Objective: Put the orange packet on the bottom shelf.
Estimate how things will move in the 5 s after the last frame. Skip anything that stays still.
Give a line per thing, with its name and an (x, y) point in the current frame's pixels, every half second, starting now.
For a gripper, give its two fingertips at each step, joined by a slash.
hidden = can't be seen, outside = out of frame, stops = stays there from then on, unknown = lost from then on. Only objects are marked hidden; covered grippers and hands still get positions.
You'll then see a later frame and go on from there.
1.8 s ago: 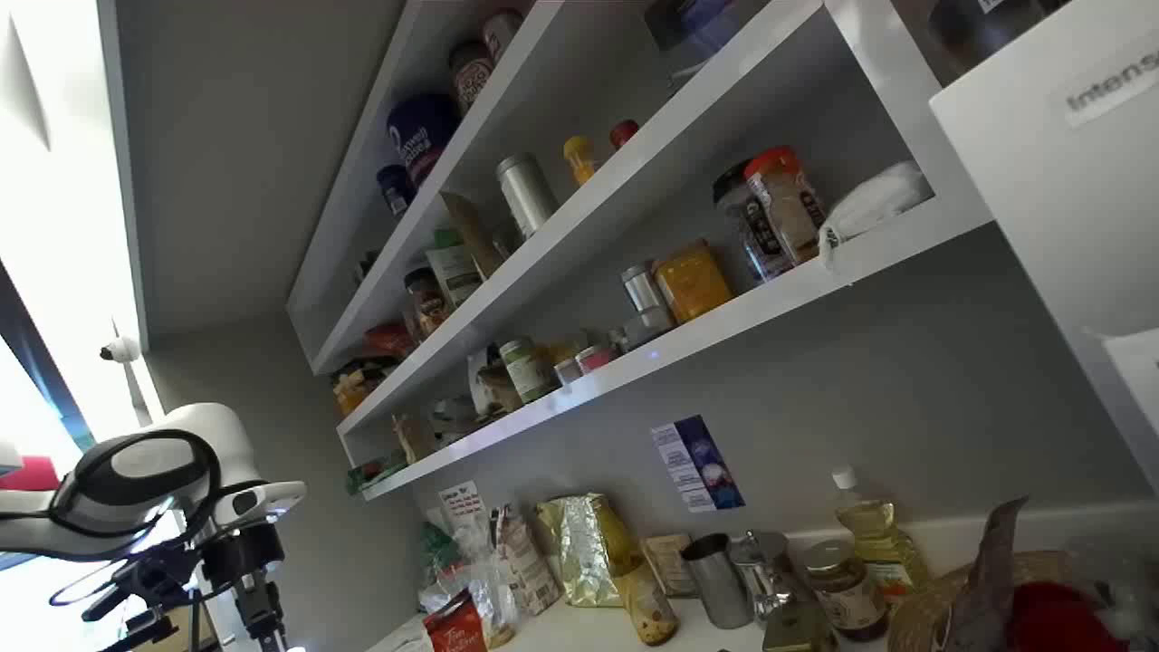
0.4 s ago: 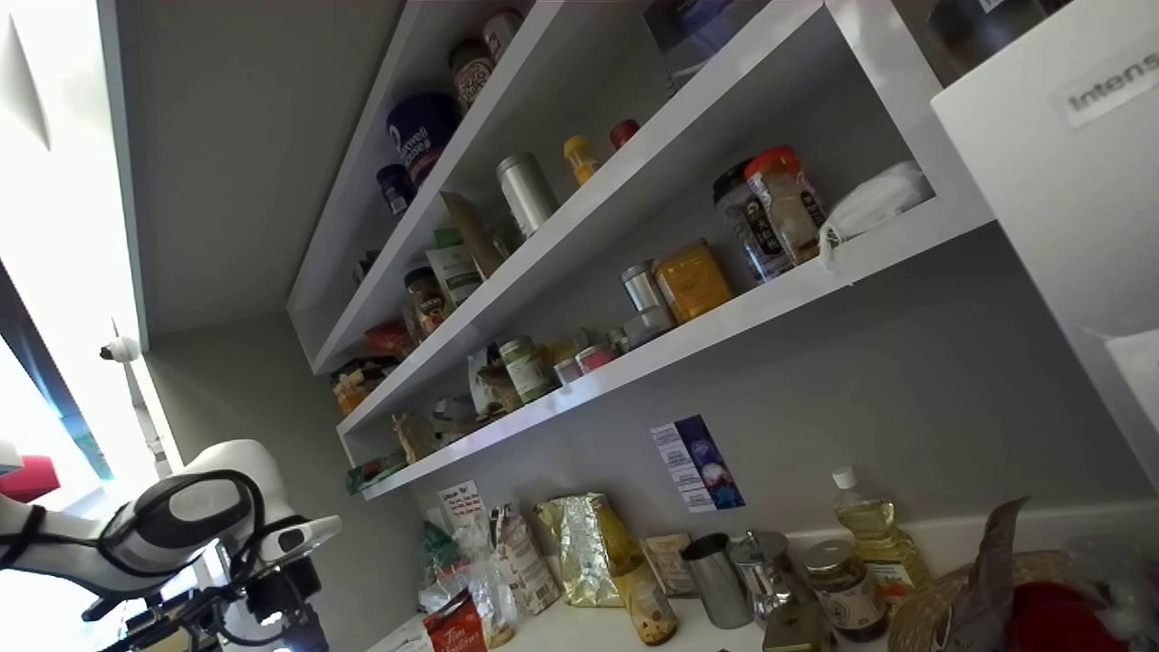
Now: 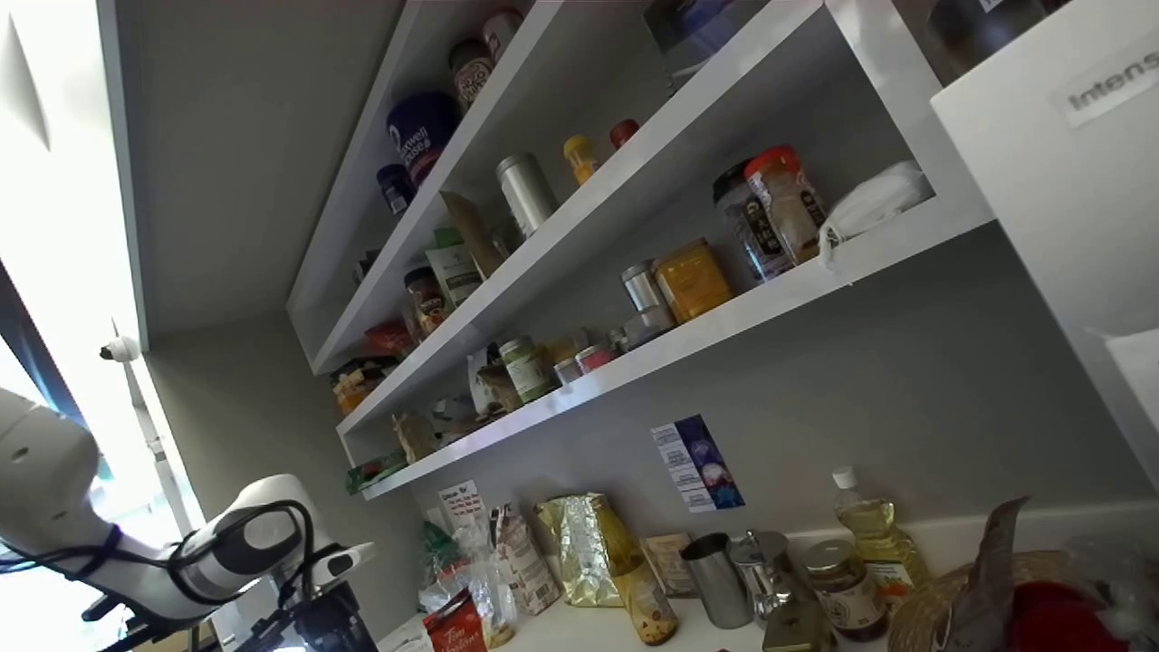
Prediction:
orange Tim Hortons packet: (464, 645) (464, 645) (464, 645) (486, 628) (496, 619) (493, 615) (467, 612) (416, 606) (398, 598) (419, 589) (486, 524)
gripper: outside outside (454, 650)/outside (478, 633)/(458, 642) (488, 636)/(479, 641) (489, 634)/(488, 634) (463, 630)/(462, 630) (399, 625)/(399, 626) (381, 627)/(381, 627) (403, 613)/(403, 613) (458, 571)/(459, 571)

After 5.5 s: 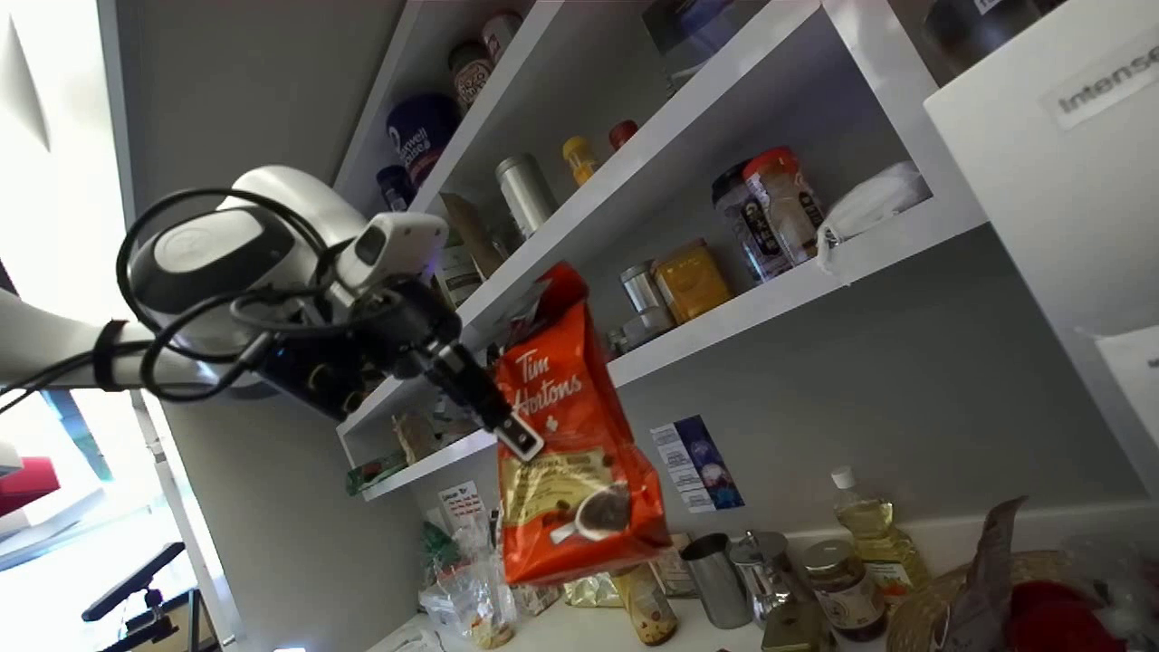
orange Tim Hortons packet: (569, 440) (651, 325) (676, 254) (670, 220) (684, 225) (692, 236) stops
gripper: (542, 449)/(542, 449) (635, 331)/(635, 333) (656, 257)/(655, 258) (648, 235)/(647, 237) (672, 241)/(671, 243) (679, 254)/(678, 256) (687, 262)/(667, 286) (686, 222)/(648, 278) (640, 209)/(602, 267) (614, 245)/(580, 292) (607, 279)/(577, 318)

